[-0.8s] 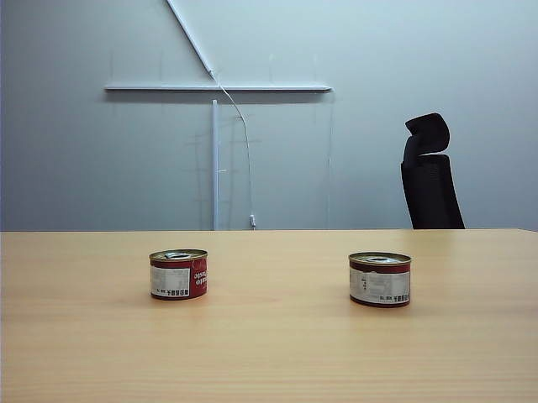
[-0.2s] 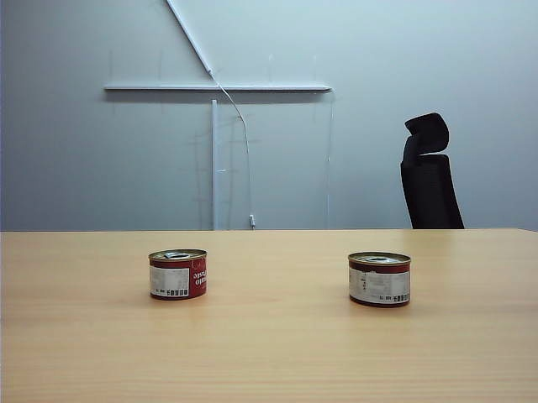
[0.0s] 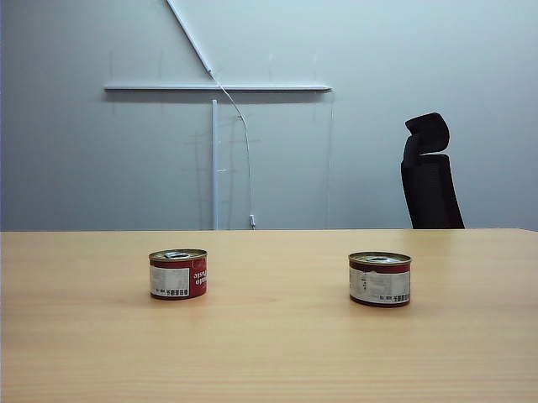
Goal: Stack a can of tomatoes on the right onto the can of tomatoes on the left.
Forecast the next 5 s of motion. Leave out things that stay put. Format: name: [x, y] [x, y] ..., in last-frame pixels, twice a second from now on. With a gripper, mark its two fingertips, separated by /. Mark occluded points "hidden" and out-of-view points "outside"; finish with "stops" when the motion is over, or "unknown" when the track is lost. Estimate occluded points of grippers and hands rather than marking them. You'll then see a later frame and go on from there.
red tomato paste can with white label: [380, 280] [380, 280] [380, 280] [379, 272] [263, 211] [199, 210] [184, 233] [179, 237] stops
robot's left gripper: outside [55, 253]/[55, 253] [55, 252]/[55, 252] [55, 253]/[55, 253] [10, 218]/[10, 218] [7, 191]/[7, 191] [6, 179]/[6, 179] [5, 173]/[5, 173] outside outside outside
robot's right gripper: outside [515, 51]/outside [373, 232]/[429, 231] [356, 279]/[396, 276] [226, 169]/[258, 179] [159, 214]/[195, 218] [155, 234]/[193, 233] [137, 221]/[199, 224] [168, 7]/[191, 24] outside outside

